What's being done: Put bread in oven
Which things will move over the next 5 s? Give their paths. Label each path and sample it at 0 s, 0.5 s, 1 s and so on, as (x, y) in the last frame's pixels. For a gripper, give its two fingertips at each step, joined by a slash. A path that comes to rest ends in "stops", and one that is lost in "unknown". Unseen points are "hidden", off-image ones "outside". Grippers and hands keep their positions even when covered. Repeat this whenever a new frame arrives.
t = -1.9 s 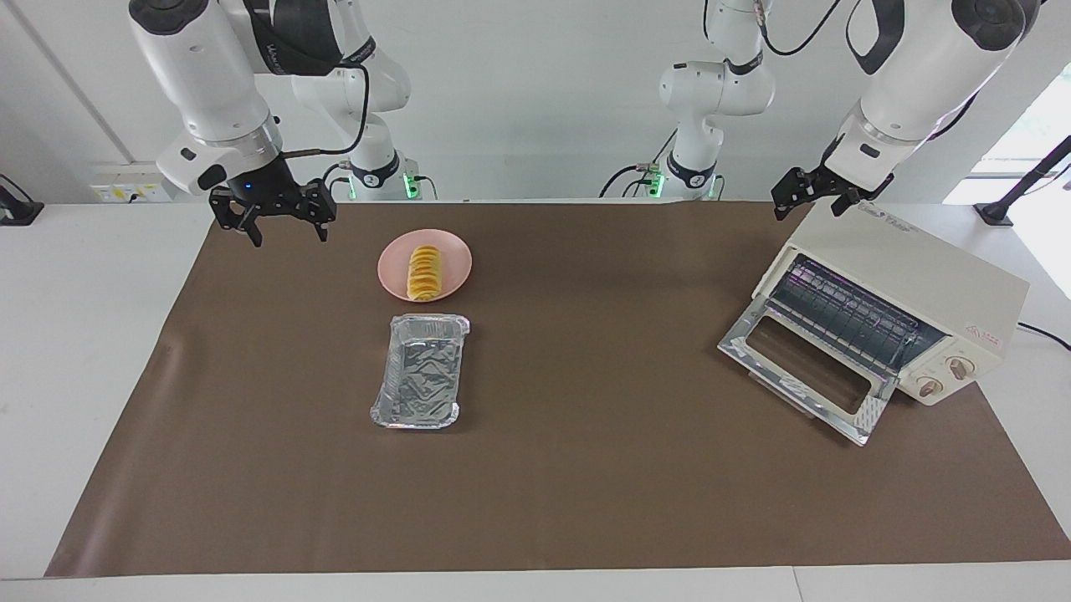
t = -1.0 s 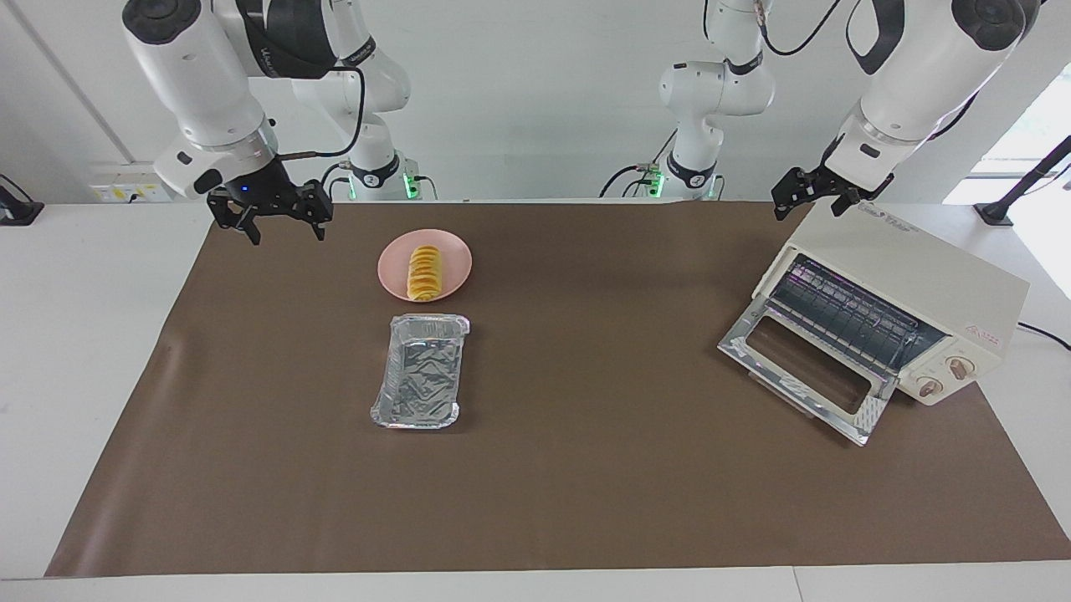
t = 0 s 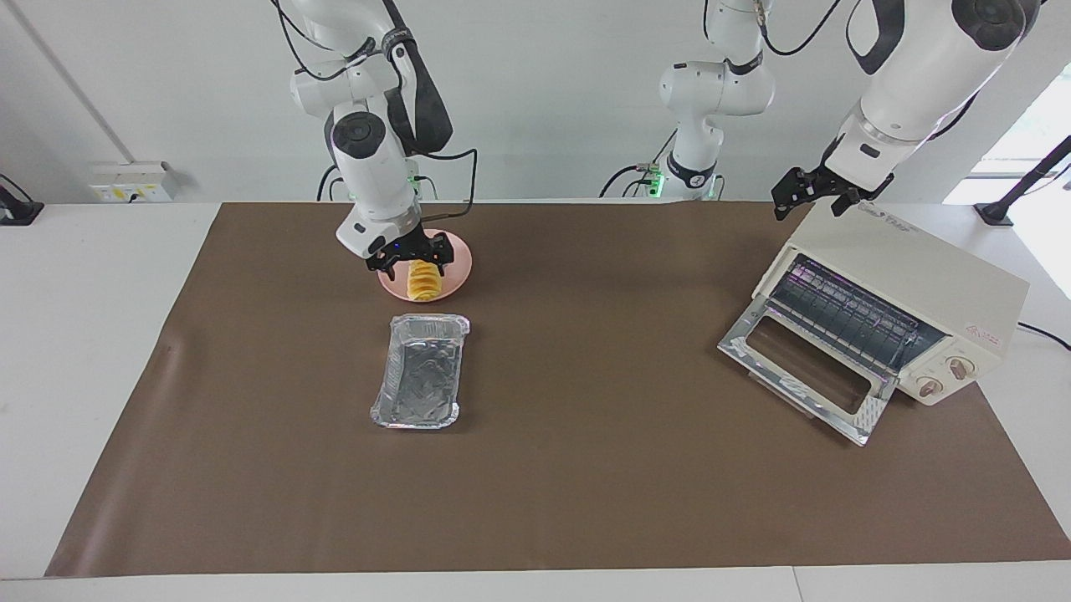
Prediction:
yellow ridged bread: (425, 273) (425, 273) (425, 273) (425, 273) (416, 270) (417, 331) (423, 371) (426, 380) stops
robot's right gripper: (393, 279)/(439, 275) (402, 275)/(444, 273) (408, 275)/(442, 276) (422, 274)/(429, 275) (414, 259)/(420, 259) (416, 328)/(421, 328) (421, 373)/(426, 372) (421, 382)/(428, 382) (388, 382)/(432, 379) (362, 375)/(409, 374) (369, 374)/(397, 375)

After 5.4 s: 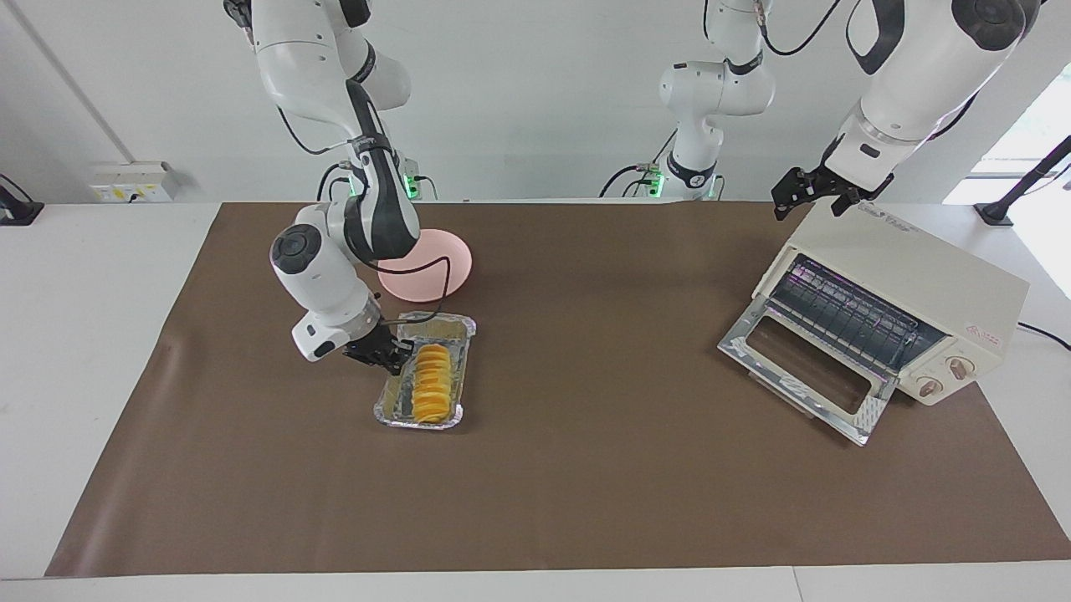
yellow ridged bread: (432, 383) (486, 383) (569, 389) (619, 394) stops
aluminium foil tray: (425, 371) (483, 368) (567, 375) (618, 380) (613, 381) stops
robot's left gripper: (784, 215)/(837, 211) (784, 215)/(837, 211) (784, 215)/(837, 211) (759, 213)/(814, 212) (768, 212)/(823, 210) (706, 223)/(761, 224) (572, 310)/(623, 305) (538, 363)/(577, 357) (543, 371)/(581, 364) (551, 376)/(579, 371) (561, 379)/(573, 376)
robot's right gripper: (394, 374)/(394, 374) (447, 372)/(448, 372) (567, 362)/(568, 362) (586, 386)/(587, 386) (534, 382)/(564, 381) (370, 336)/(428, 334) (259, 262)/(322, 263) (233, 216)/(297, 220) (225, 216)/(286, 220) stops

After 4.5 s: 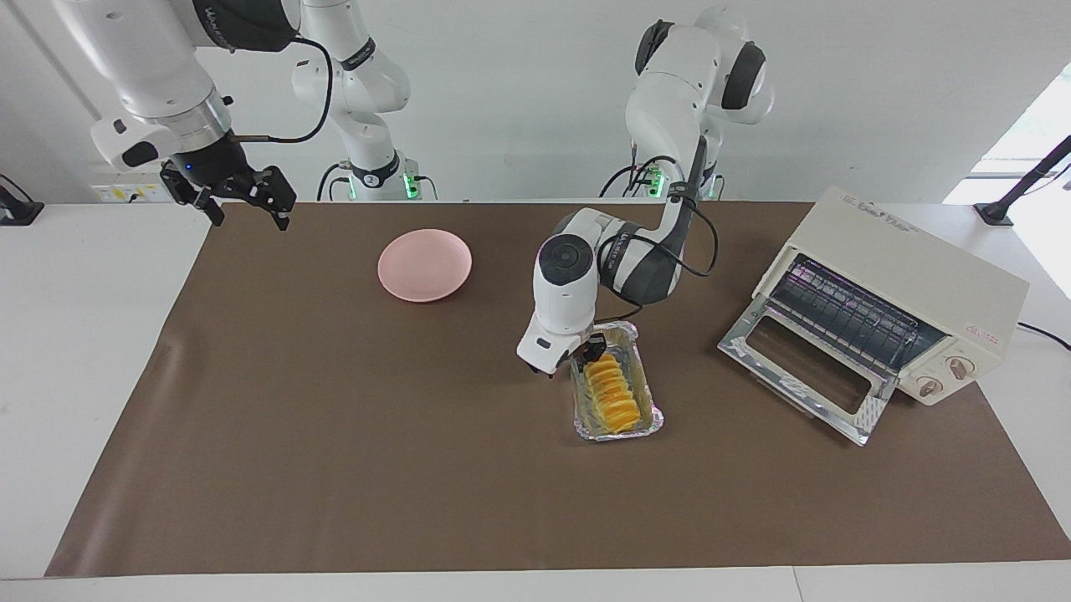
yellow ridged bread: (611, 393) (611, 391) (619, 383) (685, 375) (771, 358) (823, 344) (833, 332) (843, 321) (850, 322) (852, 313) (852, 306)
aluminium foil tray: (611, 381) (609, 381) (619, 373) (684, 366) (768, 351) (820, 336) (830, 321) (840, 308) (847, 309) stops
robot's left gripper: (550, 376)/(579, 371) (559, 379)/(575, 376) (571, 372)/(572, 372) (637, 365)/(638, 365) (742, 352)/(742, 351) (798, 354)/(798, 353) (803, 340)/(803, 340) (824, 332)/(825, 332) (837, 347)/(838, 346) (829, 324)/(829, 324) (825, 318)/(826, 318)

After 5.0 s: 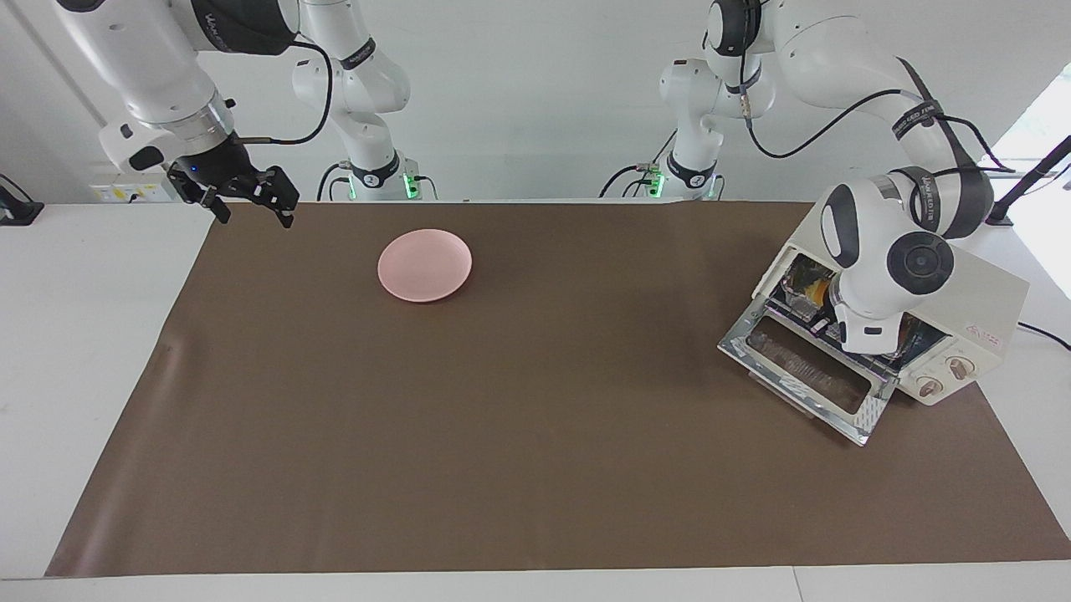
robot's left gripper: (825, 318)/(826, 317) (823, 317)/(823, 317) (827, 314)/(828, 314) (820, 325)/(844, 304) (830, 329)/(876, 302) (827, 274)/(880, 259) (826, 211)/(882, 206) (818, 213)/(874, 211) (797, 218)/(853, 218) (785, 220)/(841, 222) (791, 229)/(849, 229)

